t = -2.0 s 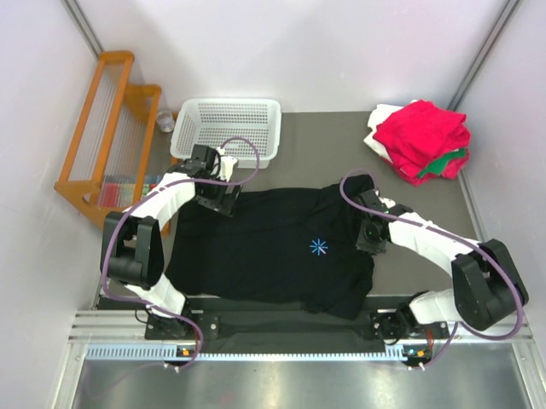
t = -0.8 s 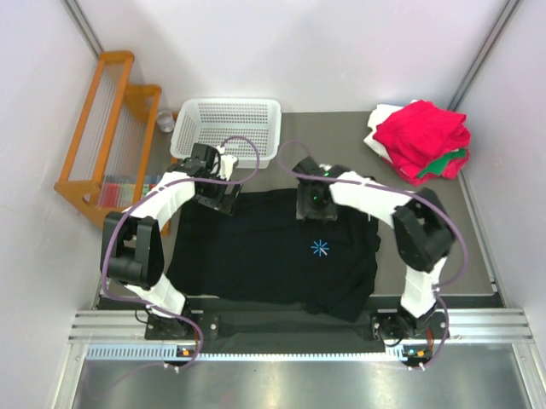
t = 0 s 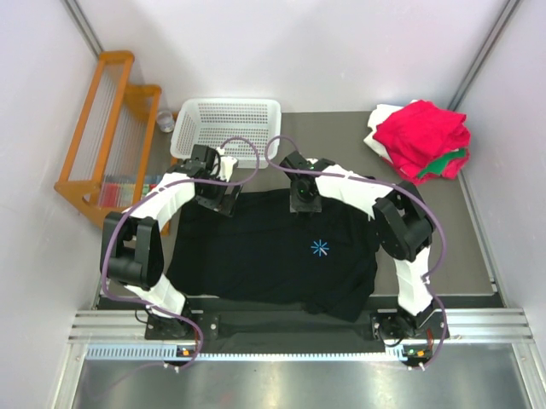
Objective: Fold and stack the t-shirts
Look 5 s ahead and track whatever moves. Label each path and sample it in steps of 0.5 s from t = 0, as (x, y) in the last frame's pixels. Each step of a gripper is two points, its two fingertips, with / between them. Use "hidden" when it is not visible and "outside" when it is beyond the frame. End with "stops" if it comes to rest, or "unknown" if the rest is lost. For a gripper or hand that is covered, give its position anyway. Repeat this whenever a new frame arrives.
robot's right gripper: (298, 214)/(309, 214) (312, 218)/(313, 218) (362, 228)/(363, 228) (384, 235)/(385, 235) (373, 222)/(392, 226) (331, 236)/(345, 235) (341, 236)/(353, 235) (345, 240)/(356, 239) (341, 234)/(352, 234) (336, 237)/(348, 237) (341, 237)/(353, 237)

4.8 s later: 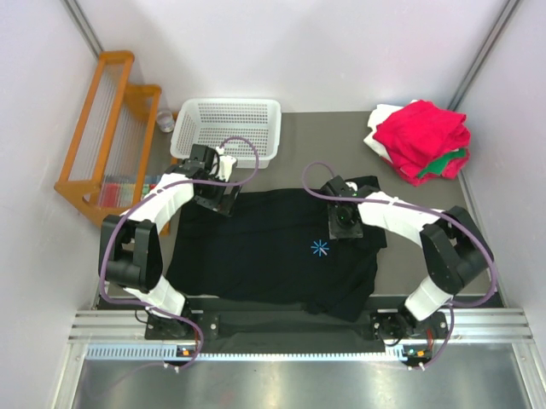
robot's right gripper: (337, 239)/(349, 238) (344, 236)/(355, 236) (344, 237)/(351, 237) (346, 236)/(346, 236) (346, 228)/(347, 228) (345, 236)/(346, 236) (345, 241)/(347, 240) (343, 239)/(348, 239) (343, 237)/(348, 236) (346, 241)/(351, 240) (348, 240)/(349, 240)

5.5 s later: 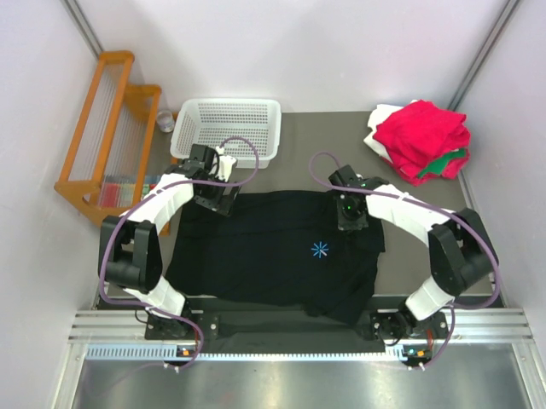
robot's right gripper: (347, 231)/(347, 231) (344, 232)/(345, 232) (344, 232)/(346, 232) (340, 234)/(345, 234) (339, 237)/(344, 236) (343, 236)/(344, 236) (342, 222)/(344, 222) (348, 241)/(356, 241) (354, 244)/(361, 244) (357, 240)/(357, 240) (356, 218)/(357, 218)

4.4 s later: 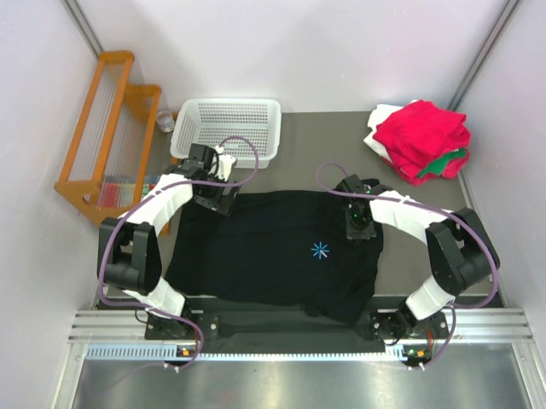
robot's left gripper: (205, 201)/(229, 212) (205, 201)/(229, 212) (205, 201)/(229, 212) (205, 201)/(229, 212) (199, 206)/(223, 216) (183, 201)/(208, 203) (187, 200)/(211, 202) (189, 196)/(213, 198) (189, 179)/(213, 183) (196, 212)/(219, 219) (195, 213)/(219, 220)
robot's right gripper: (357, 242)/(357, 242) (356, 218)/(356, 218) (351, 238)/(352, 238) (345, 243)/(366, 243) (347, 196)/(367, 198) (365, 181)/(385, 185) (363, 193)/(381, 198) (366, 193)/(386, 197) (362, 170)/(383, 176) (341, 215)/(362, 217) (342, 221)/(362, 223)

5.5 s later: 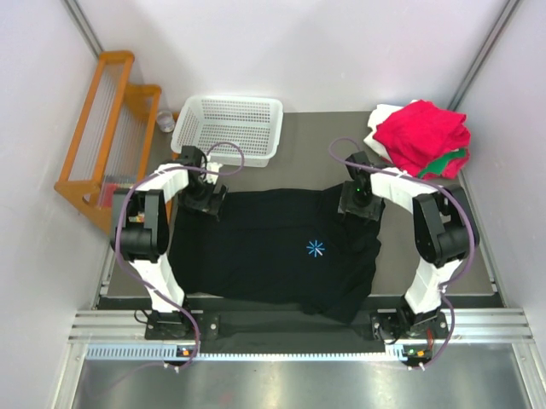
black t-shirt with blue star: (277, 247) (282, 239) (286, 227) (288, 222) (288, 222) (288, 222) (288, 222) (288, 222) (287, 221) (287, 219) (286, 216)
robot's left gripper: (195, 212)/(218, 219) (195, 204)/(219, 210) (198, 189)/(222, 194) (199, 178)/(223, 183) (183, 186)/(210, 199) (177, 238)/(202, 252) (181, 239)/(205, 252) (182, 237)/(206, 250) (182, 236)/(206, 249) (181, 233)/(205, 246) (181, 231)/(205, 244)
robot's right gripper: (346, 219)/(366, 223) (352, 206)/(371, 213) (353, 190)/(371, 195) (355, 174)/(376, 181) (335, 211)/(360, 212) (336, 275)/(359, 270) (336, 296)/(358, 288) (325, 290)/(344, 282) (329, 278)/(345, 272) (340, 268)/(345, 267) (343, 260)/(345, 259)

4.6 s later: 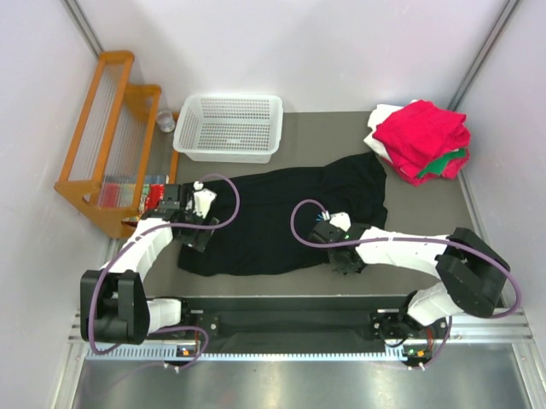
black t-shirt with blue star: (287, 219) (285, 215) (285, 216) (285, 216) (286, 217) (288, 217) (290, 221) (289, 217) (292, 212) stops
robot's left gripper: (181, 232)/(205, 245) (180, 232)/(204, 246) (174, 249)/(197, 267) (180, 260)/(198, 276) (190, 262)/(190, 262) (187, 242)/(187, 243) (181, 251)/(182, 251) (188, 241)/(188, 242) (188, 215)/(190, 216) (178, 211)/(196, 222) (177, 205)/(198, 217)
robot's right gripper: (342, 268)/(345, 267) (342, 249)/(345, 249) (343, 254)/(346, 254) (338, 254)/(341, 254) (340, 253)/(343, 252) (348, 258)/(351, 258) (367, 279)/(371, 279) (359, 244)/(362, 243) (361, 221)/(364, 221) (351, 207)/(354, 207) (342, 181)/(365, 182)

